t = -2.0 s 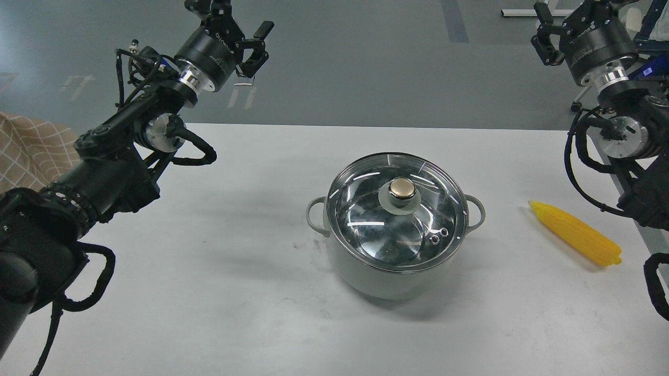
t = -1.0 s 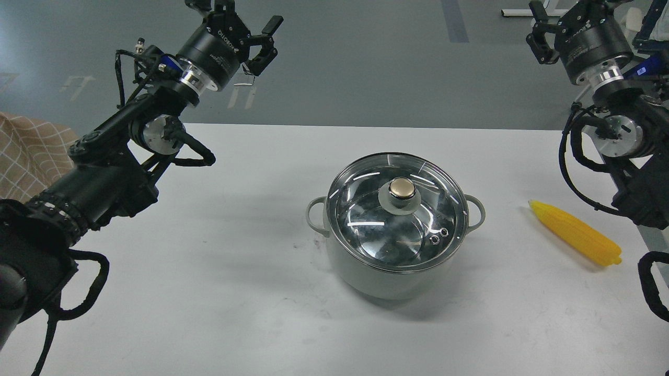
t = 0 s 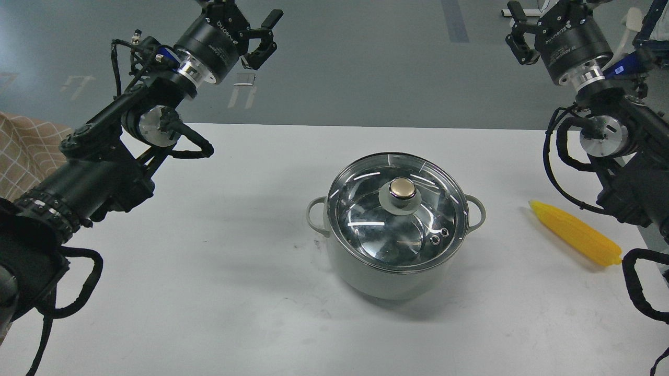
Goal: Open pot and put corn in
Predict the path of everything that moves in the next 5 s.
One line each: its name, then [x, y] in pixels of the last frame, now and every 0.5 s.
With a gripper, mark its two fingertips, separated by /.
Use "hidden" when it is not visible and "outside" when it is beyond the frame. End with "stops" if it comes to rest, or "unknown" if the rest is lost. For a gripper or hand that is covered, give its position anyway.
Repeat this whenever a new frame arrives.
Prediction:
glass pot lid with brass knob: [396, 212] [396, 212] [396, 212] [396, 212] [396, 212] [396, 212] [391, 173] [296, 128] [213, 165] [176, 217] [179, 236]
robot's left gripper: outside/[277, 8] outside/[285, 6] outside/[346, 4] [443, 175]/[422, 128] [426, 204]/[407, 162] [416, 198]/[411, 188] [429, 181]/[429, 181] [315, 93]/[315, 93] [199, 149]/[199, 149] [178, 202]/[178, 201] [191, 222]/[170, 208]
robot's right gripper: outside outside outside/[563, 22] [623, 12]/[578, 54] [617, 20]/[573, 62] [618, 24]/[574, 65] [616, 25]/[573, 66] [617, 23]/[573, 64] [616, 26]/[572, 67] [612, 33]/[570, 73] [610, 34]/[568, 75]

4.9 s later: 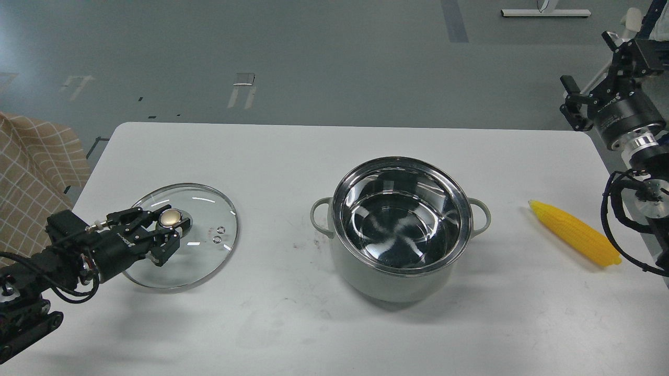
yellow corn cob: [576, 233] [576, 233] [576, 233] [576, 233] [576, 233] [565, 207] [554, 181] [511, 125] [432, 159] [411, 193] [404, 220]
robot's left gripper: [190, 220]/[173, 208] [193, 223]/[165, 204] [155, 6]/[151, 37] outside outside outside/[205, 2] outside/[208, 5] stops
robot's right gripper: [610, 34]/[568, 75] [612, 33]/[570, 74] [572, 32]/[565, 73] [578, 165]/[618, 149] [580, 220]/[614, 194] [558, 247]/[585, 223] [569, 244]/[575, 239] [510, 130]/[517, 123] [418, 181]/[423, 171] [412, 218]/[422, 190] [399, 223]/[413, 190]

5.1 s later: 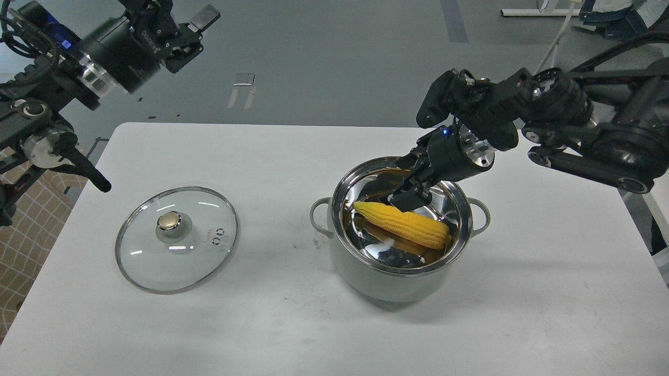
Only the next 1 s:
robot's left gripper: outside/[212, 6] outside/[218, 2] outside/[248, 26]
robot's right gripper: [389, 207]/[406, 174] outside outside

